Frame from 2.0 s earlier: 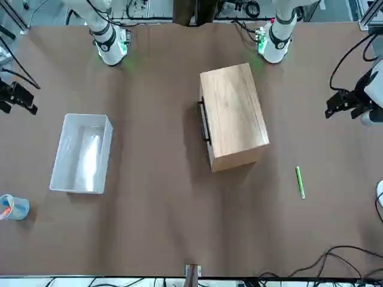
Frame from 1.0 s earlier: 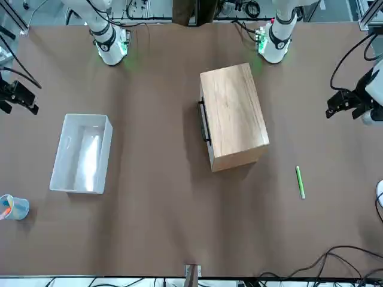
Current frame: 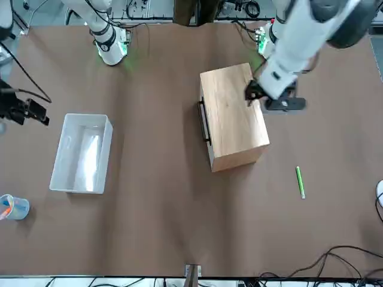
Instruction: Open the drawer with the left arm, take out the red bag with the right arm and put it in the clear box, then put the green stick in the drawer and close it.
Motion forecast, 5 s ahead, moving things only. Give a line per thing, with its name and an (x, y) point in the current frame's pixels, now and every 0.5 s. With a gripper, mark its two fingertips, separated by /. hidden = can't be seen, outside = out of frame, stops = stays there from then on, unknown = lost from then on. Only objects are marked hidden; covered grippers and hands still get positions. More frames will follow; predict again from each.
wooden drawer with black handle: (227, 119) (227, 119) (227, 119) (227, 119) (227, 119) (226, 119) (225, 120) (218, 121) (212, 123) (206, 124) (200, 125)
red bag: hidden hidden hidden hidden hidden hidden hidden hidden (203, 120) (197, 122) (191, 124)
left gripper: (47, 125)/(48, 120) (71, 143)/(73, 138) (86, 151)/(87, 146) (86, 154)/(87, 149) (87, 154)/(88, 149) (87, 154)/(88, 149) (87, 154)/(88, 149) (89, 155)/(90, 151) (91, 159)/(93, 154) (94, 162)/(97, 158) (101, 160)/(106, 155)
right gripper: (248, 106)/(247, 100) (203, 106)/(202, 101) (177, 120)/(176, 115) (183, 126)/(181, 120) (197, 124)/(196, 118) (201, 123)/(200, 118) (199, 123)/(199, 119) (192, 124)/(191, 120) (186, 125)/(185, 121) (179, 127)/(179, 123) (172, 128)/(171, 124)

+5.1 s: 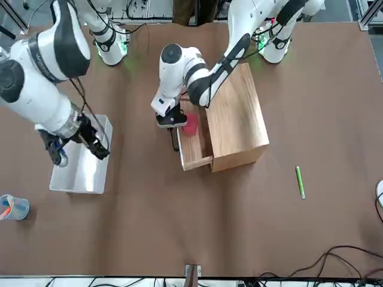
green stick: (300, 182) (300, 182) (300, 182) (300, 182) (300, 182) (300, 182) (300, 182) (300, 182) (301, 183) (303, 180) (292, 169)
left gripper: (102, 159)/(108, 154) (119, 146)/(127, 142) (119, 147)/(128, 141) (146, 135)/(152, 129) (174, 123)/(176, 117) (190, 118)/(191, 111) (189, 124)/(190, 114) (188, 130)/(189, 118) (188, 132)/(190, 119) stops
right gripper: (171, 128)/(170, 124) (165, 124)/(163, 117) (191, 119)/(190, 113) (230, 142)/(232, 136) (268, 164)/(273, 160) (292, 178)/(298, 175) (294, 179)/(300, 177) (297, 180)/(301, 179) (298, 181)/(302, 180) (300, 178)/(304, 176) (289, 167)/(292, 165)

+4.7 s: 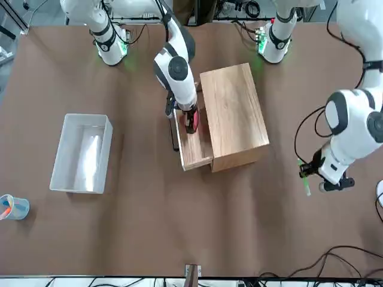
red bag: (191, 123) (193, 122) (187, 123) (148, 133) (116, 141) (97, 144) (86, 148) (81, 152) (82, 157) (85, 161) (86, 161)
green stick: (304, 178) (284, 163) (251, 144) (222, 133) (204, 126) (184, 130) (183, 132) stops
left gripper: (190, 132)/(191, 120) (192, 132)/(193, 120) (187, 133)/(188, 120) (148, 138)/(155, 132) (116, 141)/(127, 138) (97, 144)/(106, 139) (87, 149)/(95, 142) (83, 152)/(90, 146) (83, 157)/(89, 150) (87, 159)/(90, 152) (106, 148)/(109, 143)
right gripper: (301, 175)/(305, 173) (281, 161)/(284, 160) (248, 141)/(251, 139) (218, 129)/(221, 128) (192, 121)/(196, 120) (180, 124)/(185, 123) (185, 125)/(191, 124) (209, 120)/(215, 118) (256, 121)/(256, 116) (303, 112)/(301, 106) (316, 107)/(314, 101)

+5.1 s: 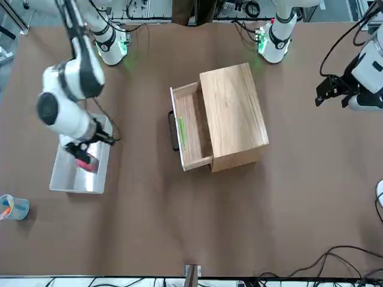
wooden drawer with black handle: (199, 126) (199, 126) (199, 126) (199, 126) (199, 126) (199, 126) (201, 124) (210, 123) (218, 121) (227, 119) (227, 119)
left gripper: (111, 145)/(114, 141) (151, 133)/(155, 129) (174, 133)/(178, 129) (165, 140)/(168, 136) (160, 146)/(163, 143) (164, 147)/(167, 144) (171, 145)/(174, 142) (173, 144)/(177, 141) (175, 143)/(180, 140) (178, 142)/(183, 138) (114, 147)/(117, 142)

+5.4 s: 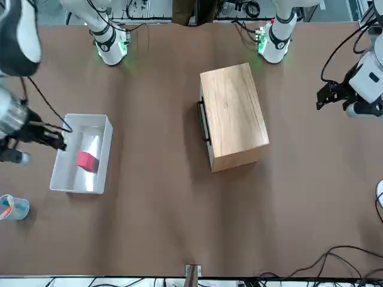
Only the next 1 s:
left gripper: (63, 150)/(65, 145) (45, 123)/(47, 117) (45, 122)/(47, 117)

